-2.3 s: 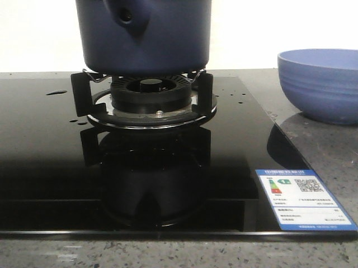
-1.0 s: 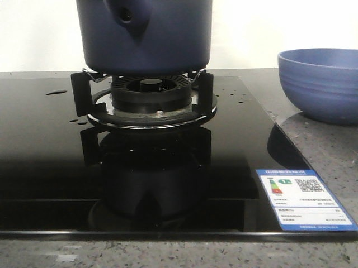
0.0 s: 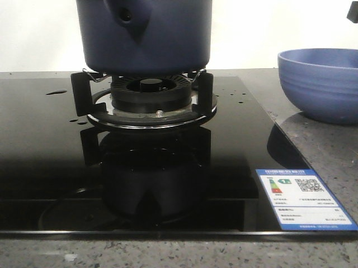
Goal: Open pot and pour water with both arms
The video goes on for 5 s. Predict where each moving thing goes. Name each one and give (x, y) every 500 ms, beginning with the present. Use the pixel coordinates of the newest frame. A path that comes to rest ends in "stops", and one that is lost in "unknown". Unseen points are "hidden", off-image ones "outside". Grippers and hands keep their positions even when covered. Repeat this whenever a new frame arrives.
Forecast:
light blue bowl: (326, 85) (319, 54) hidden hidden hidden hidden hidden hidden hidden hidden hidden

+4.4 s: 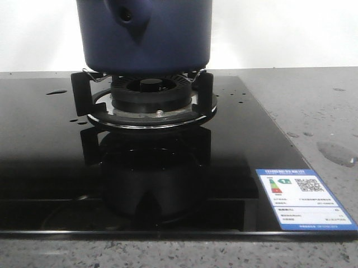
light blue bowl: hidden hidden (337, 74) (336, 79) (336, 84) stops

